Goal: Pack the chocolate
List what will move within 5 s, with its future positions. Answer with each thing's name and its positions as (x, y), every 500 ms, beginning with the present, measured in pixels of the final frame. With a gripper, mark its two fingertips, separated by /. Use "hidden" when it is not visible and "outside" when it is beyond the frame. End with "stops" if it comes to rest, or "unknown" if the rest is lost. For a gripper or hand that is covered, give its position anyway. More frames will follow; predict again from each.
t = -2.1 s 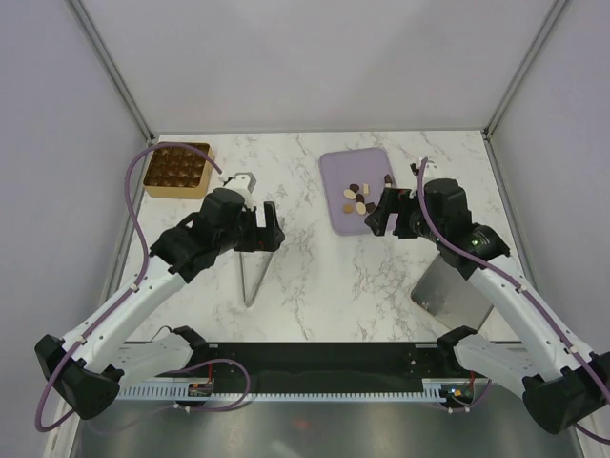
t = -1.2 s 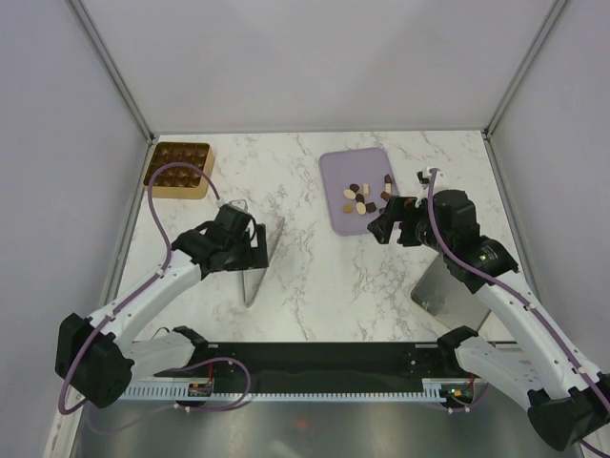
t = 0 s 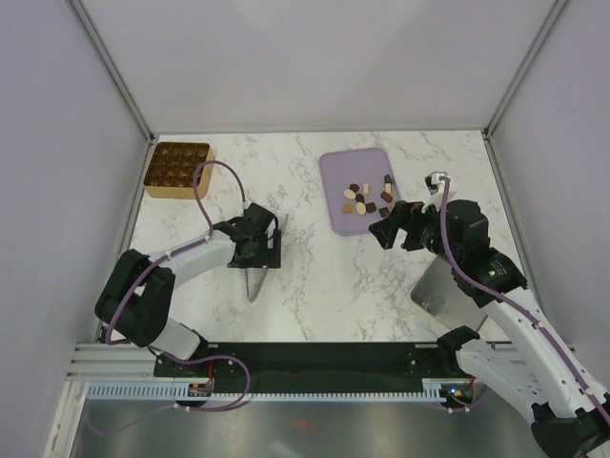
metal tongs: (260, 255) (261, 254) (260, 253) (268, 235) (282, 217) (321, 209) (334, 214) (334, 218) (334, 218) (334, 216) (328, 209)
robot's left gripper: (245, 265)/(274, 265) (245, 262)/(274, 264) (248, 262)/(271, 263) (255, 231)/(275, 232) (273, 224)/(288, 227) (311, 217)/(327, 223) (321, 224)/(337, 231) (322, 226)/(336, 233) (325, 228)/(337, 234) (326, 227)/(336, 232) (326, 224)/(334, 229)
robot's right gripper: (371, 226)/(400, 223) (372, 226)/(400, 222) (373, 226)/(402, 222) (372, 229)/(400, 226) (377, 227)/(407, 225) (385, 224)/(417, 224) (388, 224)/(420, 223) stops

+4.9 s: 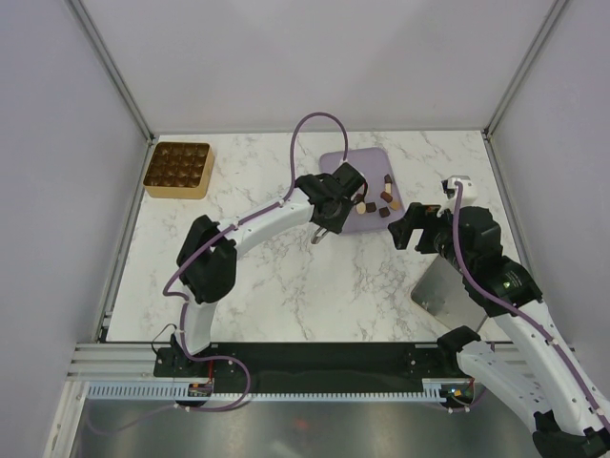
metal tongs: (333, 213) (294, 176) (197, 148) (166, 145) (166, 146) (166, 147) (179, 149) (214, 153) (297, 188) (328, 201) (334, 200)
robot's left gripper: (326, 225)/(335, 229) (291, 186)/(300, 188) (192, 158)/(202, 155) (168, 159)/(176, 156) (163, 161)/(172, 158) (164, 165)/(174, 161) (161, 164)/(175, 159) (201, 163)/(215, 160) (294, 195)/(309, 199) (318, 211)/(332, 217) (326, 209)/(339, 214)

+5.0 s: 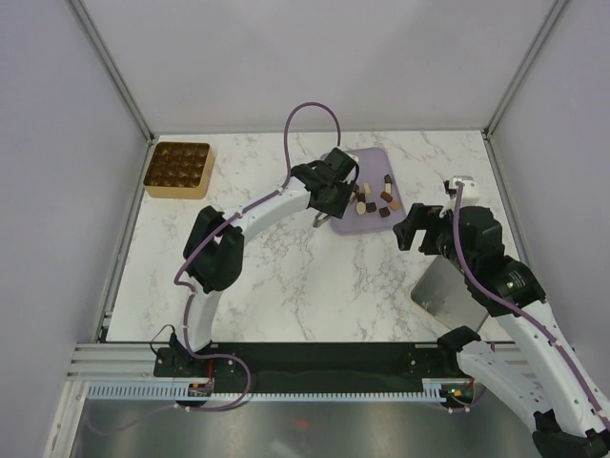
metal tongs: (335, 200) (335, 202) (332, 200) (263, 156) (185, 144) (177, 146) (178, 148) (179, 148) (215, 152) (292, 181) (334, 208)
robot's left gripper: (326, 209)/(339, 214) (327, 210)/(338, 214) (324, 209)/(334, 213) (260, 163)/(271, 164) (177, 155)/(188, 152) (174, 161)/(184, 157) (173, 162)/(184, 158) (169, 162)/(185, 158) (217, 161)/(233, 160) (293, 192)/(309, 196) (327, 216)/(342, 222)
robot's right gripper: (396, 226)/(430, 226) (396, 226)/(430, 226) (396, 226)/(430, 226) (393, 226)/(427, 225) (390, 222)/(423, 221) (388, 222)/(421, 222) (386, 219)/(419, 220) (386, 218)/(420, 219) (389, 220)/(422, 221) (395, 227)/(428, 228) (396, 228)/(429, 229)

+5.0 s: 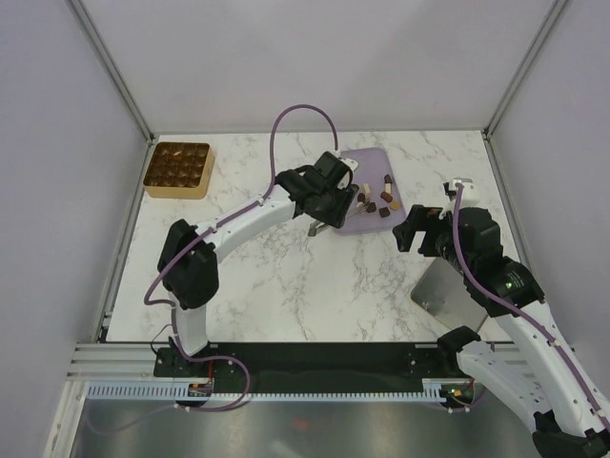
metal tongs: (337, 211) (337, 223) (336, 221) (316, 199) (262, 168) (193, 141) (186, 143) (188, 146) (201, 147) (269, 175) (334, 207)
white oval chocolate: (360, 208) (359, 207) (357, 205) hidden hidden hidden hidden hidden hidden hidden (191, 154)
robot's left gripper: (327, 217)/(342, 223) (328, 228)/(341, 234) (329, 226)/(339, 230) (310, 204)/(319, 207) (248, 165)/(256, 165) (185, 150)/(192, 148) (183, 159)/(190, 156) (182, 164)/(194, 160) (197, 164)/(210, 161) (276, 184)/(290, 187) (328, 216)/(341, 222)

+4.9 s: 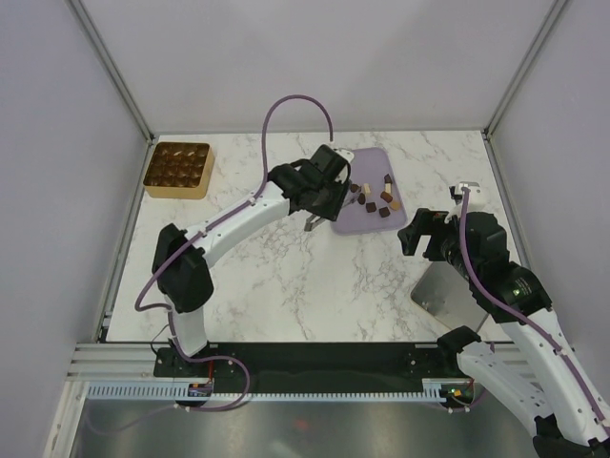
metal tongs: (331, 205) (347, 217) (354, 222) (354, 223) (344, 201) (239, 150) (207, 145) (199, 149) (200, 159) stops
robot's left gripper: (323, 209)/(336, 215) (342, 228)/(355, 234) (346, 226)/(357, 232) (346, 227)/(355, 232) (336, 204)/(345, 208) (236, 157)/(246, 156) (192, 154)/(201, 152) (195, 161)/(203, 158) (197, 168)/(205, 166) stops
robot's right gripper: (401, 232)/(435, 232) (402, 231)/(437, 232) (403, 231)/(438, 231) (403, 231)/(438, 231) (403, 231)/(438, 232) (398, 229)/(432, 228) (393, 227)/(427, 227) (392, 225)/(426, 225) stops

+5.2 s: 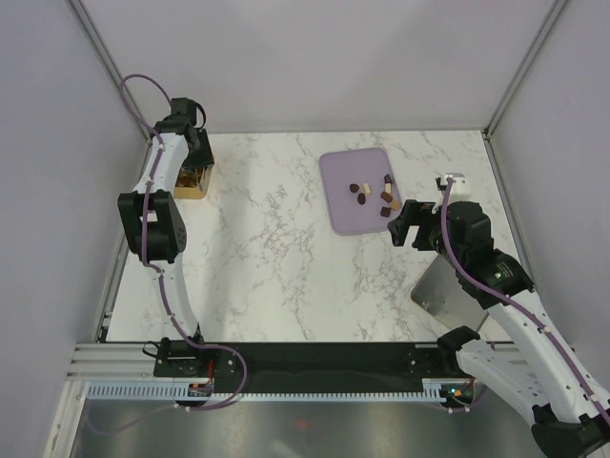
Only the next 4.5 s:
metal tongs: (201, 160) (223, 145) (327, 199) (359, 215) (367, 219) (360, 218) (334, 192) (222, 152) (159, 145) (159, 148)
robot's left gripper: (195, 171)/(209, 168) (219, 155)/(235, 153) (318, 203)/(333, 209) (351, 225)/(365, 232) (357, 227)/(371, 235) (358, 229)/(367, 235) (328, 194)/(338, 197) (213, 156)/(223, 154) (156, 164)/(165, 160) (157, 168)/(168, 163)
robot's right gripper: (390, 224)/(424, 223) (391, 222)/(425, 222) (402, 224)/(437, 224) (405, 225)/(441, 224) (408, 224)/(444, 224) (409, 224)/(445, 224) (408, 225)/(443, 225) (400, 226)/(435, 225) (397, 224)/(431, 223) (396, 222)/(430, 222)

